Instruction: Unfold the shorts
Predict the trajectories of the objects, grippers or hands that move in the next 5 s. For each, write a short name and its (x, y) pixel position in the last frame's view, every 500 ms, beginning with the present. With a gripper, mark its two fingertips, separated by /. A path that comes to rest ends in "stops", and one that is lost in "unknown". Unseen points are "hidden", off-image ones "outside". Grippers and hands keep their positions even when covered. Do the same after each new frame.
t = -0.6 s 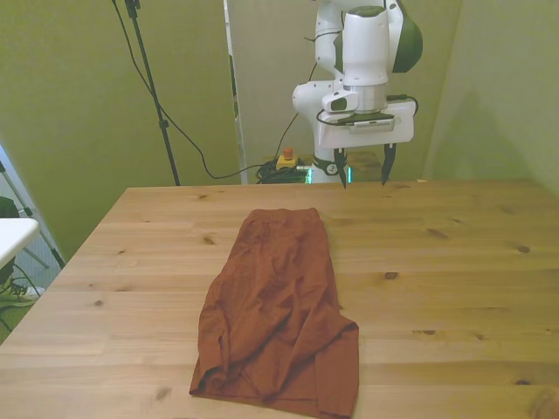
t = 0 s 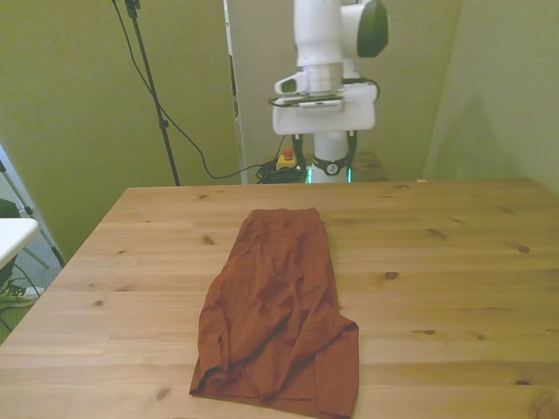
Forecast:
rust-brown shorts: (278, 316) (278, 316) (278, 316) (278, 316) (278, 316) (278, 316) (278, 316) (279, 316) (281, 315) (287, 313) (303, 308)
gripper: (304, 174)/(342, 173) (241, 182)/(273, 179) (225, 201)/(253, 198) (227, 216)/(255, 213) (239, 218)/(268, 208) (244, 215)/(269, 204) (251, 213)/(263, 207) (256, 210)/(257, 209) (293, 196)/(293, 196) (358, 192)/(358, 192) (401, 199)/(401, 199)

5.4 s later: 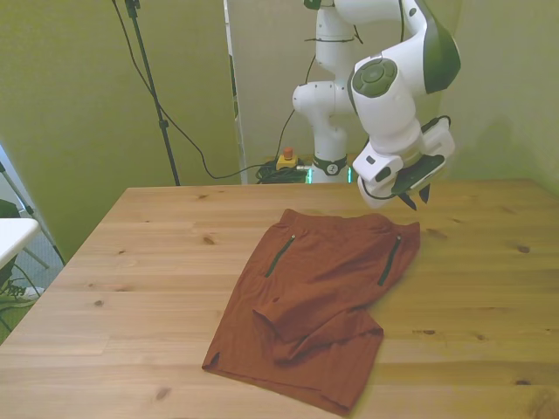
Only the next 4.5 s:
rust-brown shorts: (308, 307) (308, 307) (308, 307) (308, 307) (308, 307) (309, 307) (310, 307) (316, 309) (344, 315) (358, 318)
gripper: (414, 204)/(419, 201) (348, 216)/(374, 207) (248, 266)/(285, 270) (255, 295)/(287, 311) (267, 304)/(299, 318) (276, 308)/(293, 315) (286, 311)/(289, 312) (373, 307)/(373, 307) (465, 348)/(465, 348) (495, 359)/(498, 359)

